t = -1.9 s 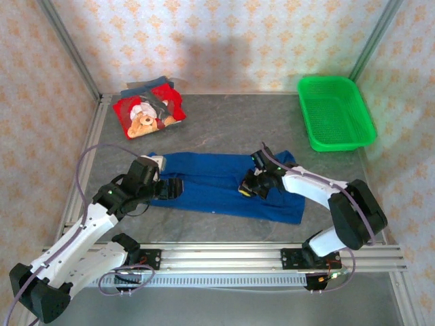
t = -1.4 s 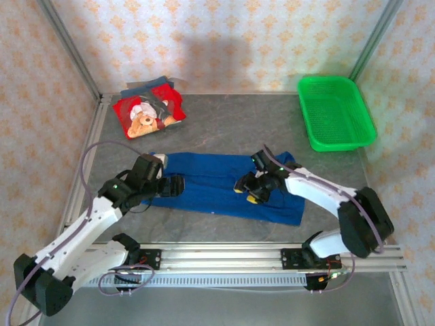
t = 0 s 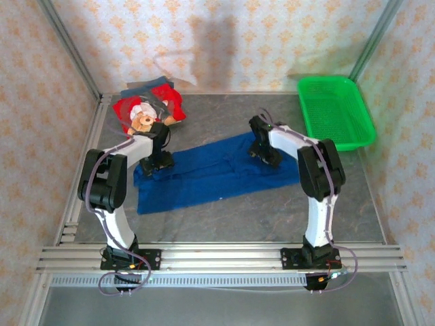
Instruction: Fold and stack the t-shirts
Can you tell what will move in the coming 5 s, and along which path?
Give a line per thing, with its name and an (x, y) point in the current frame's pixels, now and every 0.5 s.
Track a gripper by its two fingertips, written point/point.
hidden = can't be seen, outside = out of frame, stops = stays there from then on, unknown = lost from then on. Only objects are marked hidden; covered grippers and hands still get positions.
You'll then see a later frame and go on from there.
blue printed t-shirt: (220, 173) (215, 166) (211, 162) (215, 160) (224, 160) (231, 163) (239, 166) stops
robot's left gripper: (151, 172)/(167, 166) (152, 188)/(168, 179) (152, 173)/(169, 165) (154, 180)/(168, 173) (164, 188)/(177, 181) (179, 213)/(188, 207) (175, 216)/(184, 210) (176, 213)/(184, 208) (180, 216)/(186, 213) (181, 215)/(183, 214) (180, 205)/(180, 205)
robot's right gripper: (256, 156)/(272, 165) (239, 118)/(254, 126) (230, 123)/(248, 132) (229, 149)/(244, 158) (251, 134)/(267, 142) (260, 137)/(278, 143) (237, 162)/(255, 168) (242, 206)/(259, 214) (236, 201)/(253, 210) (197, 174)/(213, 182) (191, 172)/(206, 180)

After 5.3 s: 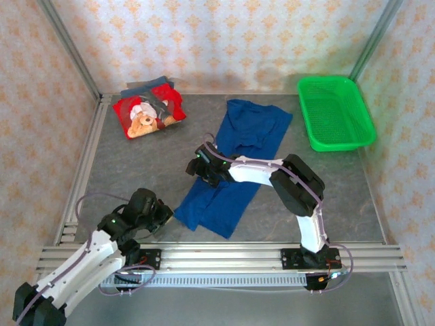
blue printed t-shirt: (236, 167) (235, 168) (235, 168) (235, 168) (236, 167) (240, 167) (245, 168) (249, 158) (250, 150) stops
robot's left gripper: (172, 214)/(172, 214) (156, 221)/(163, 210) (160, 210)/(172, 202) (174, 209)/(184, 204) (179, 213)/(184, 211) (189, 218)/(189, 218) (205, 218)/(205, 218) (223, 188)/(223, 188) (223, 150)/(223, 150) (221, 146)/(221, 146) (224, 140)/(230, 137)
robot's right gripper: (191, 171)/(206, 179) (190, 170)/(205, 178) (200, 164)/(217, 173) (221, 218)/(237, 224) (219, 228)/(232, 232) (243, 226)/(243, 226) (261, 225)/(261, 225) (273, 204)/(273, 204) (279, 172)/(279, 172) (277, 160)/(277, 160) (270, 148)/(278, 154)

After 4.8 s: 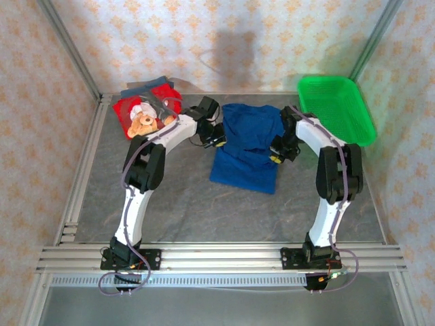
blue printed t-shirt: (249, 148) (249, 148) (249, 148) (249, 148) (249, 148) (249, 148) (249, 148) (249, 148) (251, 147) (241, 154) (231, 161)
robot's left gripper: (223, 142)/(223, 142) (213, 118)/(223, 108) (220, 152)/(224, 150) (226, 159)/(229, 158) (220, 155)/(229, 151) (206, 163)/(218, 157) (207, 177)/(217, 170) (210, 178)/(218, 172) (221, 176)/(221, 176) (208, 187)/(208, 187) (194, 196)/(194, 196)
robot's right gripper: (274, 159)/(275, 160) (275, 127)/(286, 138) (269, 175)/(269, 175) (266, 163)/(266, 163) (269, 133)/(274, 140) (269, 171)/(279, 185) (265, 184)/(273, 196) (265, 185)/(271, 195) (268, 190)/(269, 191) (264, 191)/(264, 192) (256, 205)/(256, 205)

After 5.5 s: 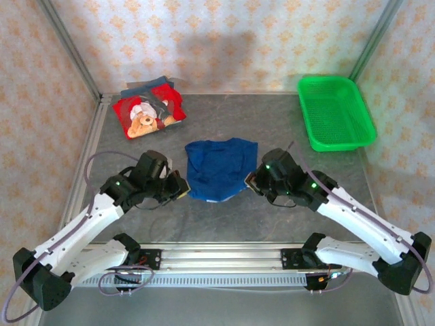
blue printed t-shirt: (221, 168) (219, 165) (219, 165) (220, 164) (220, 162) (219, 160) (219, 160) (220, 160) (219, 155) (219, 139) (209, 123)
robot's left gripper: (188, 189)/(188, 189) (184, 165)/(184, 165) (187, 151)/(187, 151) (194, 148)/(194, 148) (191, 143)/(197, 138) (177, 131)/(191, 122) (174, 161)/(191, 155) (189, 159)/(205, 154) (199, 155)/(202, 155) (205, 121)/(205, 121) (208, 105)/(209, 105)
robot's right gripper: (248, 181)/(248, 181) (251, 158)/(251, 159) (251, 147)/(251, 147) (254, 149)/(254, 149) (248, 139)/(253, 145) (255, 121)/(267, 134) (250, 158)/(267, 171) (253, 159)/(269, 172) (255, 155)/(272, 169) (256, 150)/(272, 163) (254, 143)/(270, 156)

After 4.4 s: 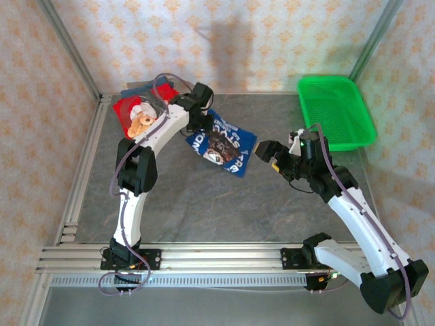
blue printed t-shirt: (221, 143) (211, 126) (201, 109) (193, 91) (180, 84) (170, 83) (170, 78) (167, 76) (162, 90) (157, 101) (155, 105)
robot's left gripper: (205, 129)/(206, 129) (207, 110)/(208, 110) (189, 91)/(190, 91) (187, 78)/(188, 77) (168, 68)/(168, 68) (160, 67)/(160, 67) (167, 65)/(168, 65) (158, 51)/(159, 51) (160, 79)/(161, 79) (142, 95)/(143, 95) (136, 112)/(136, 112)
robot's right gripper: (257, 150)/(272, 163) (254, 146)/(269, 158) (252, 133)/(266, 146) (251, 131)/(266, 144) (250, 130)/(264, 144) (249, 129)/(262, 143) (248, 128)/(261, 143) (249, 130)/(262, 144) (248, 133)/(261, 148) (246, 135)/(259, 150) (245, 134)/(258, 149)

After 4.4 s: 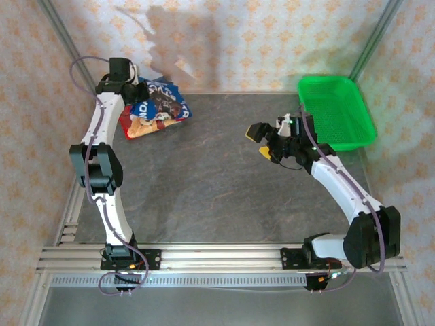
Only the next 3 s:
blue printed t-shirt: (158, 101) (156, 104) (154, 108) stops
robot's left gripper: (145, 94)/(146, 94) (137, 111)/(138, 111) (133, 108)/(136, 106) (102, 110)/(115, 97) (95, 117)/(112, 99) (114, 170)/(136, 157) (120, 160)/(143, 153)
robot's right gripper: (247, 134)/(260, 149) (245, 134)/(258, 149) (244, 133)/(257, 148) (247, 135)/(262, 148) (286, 128)/(303, 141) (305, 155)/(326, 168) (308, 155)/(328, 166)

